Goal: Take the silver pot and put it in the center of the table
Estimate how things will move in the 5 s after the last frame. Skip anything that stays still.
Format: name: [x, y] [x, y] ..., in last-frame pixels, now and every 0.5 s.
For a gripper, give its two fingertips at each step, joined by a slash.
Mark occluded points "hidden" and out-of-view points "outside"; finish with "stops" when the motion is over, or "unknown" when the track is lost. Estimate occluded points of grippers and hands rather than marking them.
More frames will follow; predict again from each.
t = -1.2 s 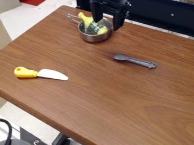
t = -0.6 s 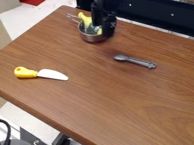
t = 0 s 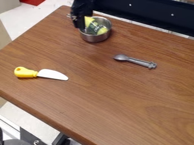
silver pot: [95, 29] [95, 29] [94, 29] [94, 30] [97, 31] [99, 29] [104, 27] [114, 25] [133, 38] [147, 59] [155, 80]
yellow-green olive oil bottle: [93, 25] [93, 25] [93, 26] [93, 27] [94, 27] [98, 25] [104, 22] [115, 19] [133, 31] [147, 53] [156, 76]
black robot gripper: [81, 29]/[88, 17] [77, 36]/[89, 25] [77, 43]/[90, 33] [80, 46]/[89, 37] [86, 43]/[89, 39] [90, 42]/[92, 37] [95, 39]/[97, 35] [104, 37]/[107, 33] [119, 49]/[122, 45] [129, 70]/[132, 66] [135, 92]/[140, 87]

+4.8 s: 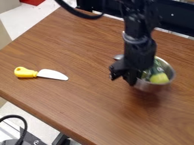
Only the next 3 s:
silver pot: [152, 74] [159, 87] [162, 89] [160, 91] stops
yellow-green olive oil bottle: [152, 68] [160, 84] [164, 87] [159, 89] [158, 86] [157, 85] [159, 85]
black robot gripper: [132, 85]/[137, 80] [139, 100]/[144, 94] [142, 103]/[146, 97] [139, 101]/[151, 93] [131, 88]/[149, 77] [119, 66]/[138, 53] [112, 45]/[127, 32]

